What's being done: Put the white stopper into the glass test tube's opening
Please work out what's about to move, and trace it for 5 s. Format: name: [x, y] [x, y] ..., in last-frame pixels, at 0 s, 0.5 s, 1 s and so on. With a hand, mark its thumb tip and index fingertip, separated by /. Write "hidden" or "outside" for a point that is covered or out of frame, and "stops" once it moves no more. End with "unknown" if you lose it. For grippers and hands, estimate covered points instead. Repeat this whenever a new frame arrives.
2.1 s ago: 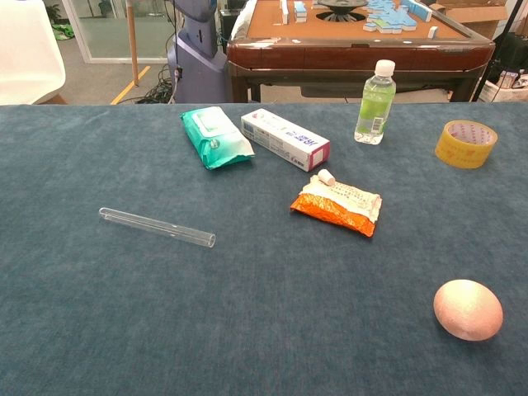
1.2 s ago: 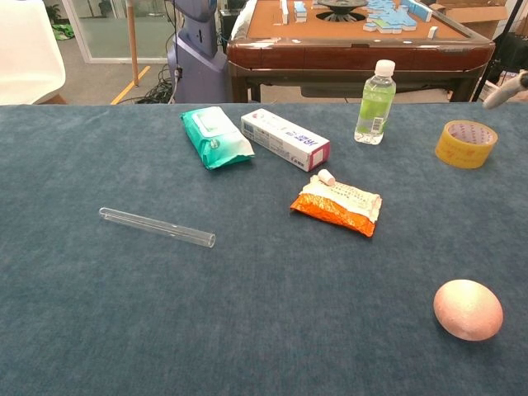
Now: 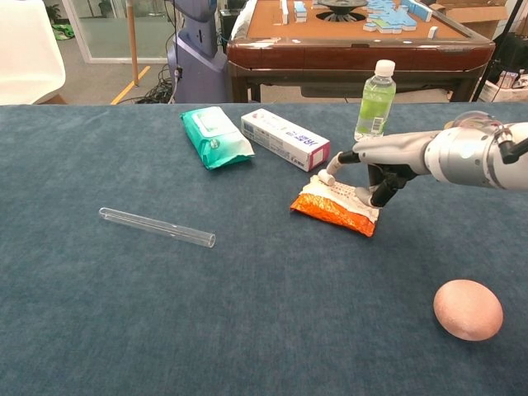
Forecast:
white stopper: [327, 177] [329, 179] [346, 177] [371, 174] [371, 174] [371, 174] [372, 174] [375, 177] [380, 180] stops
right robot hand: [357, 191]/[329, 172] [374, 191]/[346, 169] [393, 183]/[362, 159] [371, 184]/[344, 162] [399, 175]/[375, 154] [389, 178]/[368, 158] [388, 183]/[367, 165] [395, 185]/[372, 169] [410, 178]/[385, 163] [439, 144]/[412, 121] [493, 101]/[466, 62]

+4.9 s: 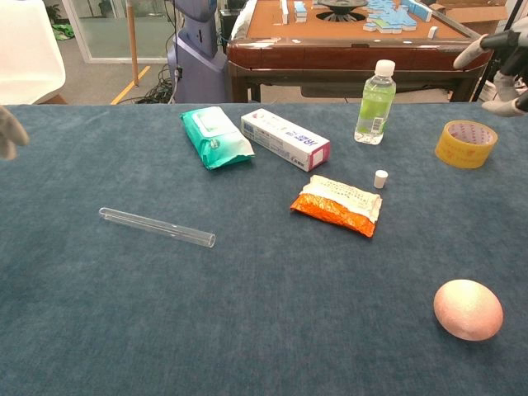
glass test tube: [158, 227] [158, 227] [158, 227] [158, 227] [158, 227] [157, 229] [159, 223] [135, 195] [99, 181] [87, 187] [87, 187]
left robot hand: [0, 186]/[25, 142] [89, 214]/[139, 174] [134, 225]/[163, 203] [156, 233]/[174, 215] [159, 236]/[173, 220] [159, 239]/[170, 224] [161, 232]/[170, 217] [134, 204]/[142, 188] [95, 192]/[103, 174] [84, 199]/[92, 180] [83, 199]/[90, 179]
right robot hand: [484, 105]/[456, 65] [526, 87]/[506, 48] [526, 103]/[520, 62] outside outside outside outside [484, 133]/[469, 117] [444, 151]/[434, 135] [399, 178]/[393, 157] [387, 182]/[384, 166]

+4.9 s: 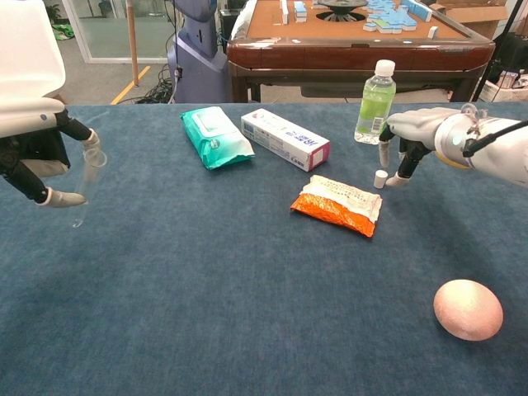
white stopper: [380, 179] [380, 179] [380, 179] [379, 179] [380, 174] [374, 141] [329, 83] [274, 58] [253, 80] [247, 88] [246, 96]
glass test tube: [87, 187] [85, 185] [84, 185] [83, 186] [85, 183] [100, 173] [145, 170] [184, 165] [201, 160] [209, 162] [212, 163]
left robot hand: [83, 200]/[91, 180] [81, 196]/[88, 177] [80, 197]/[87, 177] [79, 198]/[86, 178] [80, 194]/[87, 175] [98, 182]/[103, 163] [145, 179]/[148, 160] [184, 174]/[187, 157] [202, 167]/[204, 151] [210, 169]/[211, 153] [213, 171]/[215, 154]
right robot hand: [388, 182]/[384, 165] [383, 183]/[382, 169] [382, 181]/[383, 170] [381, 181]/[382, 170] [381, 176]/[382, 165] [375, 143]/[378, 131] [334, 85]/[335, 70] [279, 59]/[281, 43] [257, 80]/[260, 64] [250, 90]/[254, 75] [248, 98]/[252, 82]

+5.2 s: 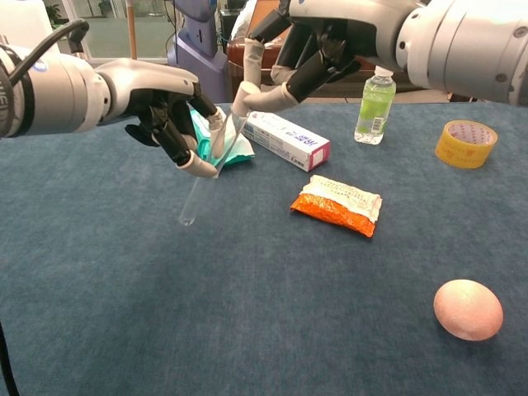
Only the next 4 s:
white stopper: [245, 99] [243, 107] [242, 115] [244, 130] [227, 172] [212, 206] [212, 225] [221, 234] [219, 234]
glass test tube: [213, 164] [213, 170] [207, 172] [194, 173] [157, 176] [138, 191] [143, 212] [153, 226] [154, 229]
left robot hand: [214, 172]/[217, 155] [216, 175]/[218, 158] [211, 174]/[213, 158] [200, 177]/[204, 160] [170, 185]/[175, 169] [154, 202]/[159, 187] [157, 222]/[161, 208] [166, 230]/[173, 212] [167, 215]/[186, 180]
right robot hand: [248, 101]/[252, 85] [245, 110]/[249, 94] [247, 118]/[245, 101] [255, 122]/[236, 84] [311, 88]/[282, 29] [372, 74]/[343, 15] [409, 86]/[380, 29] [426, 90]/[397, 34] [450, 85]/[421, 30]

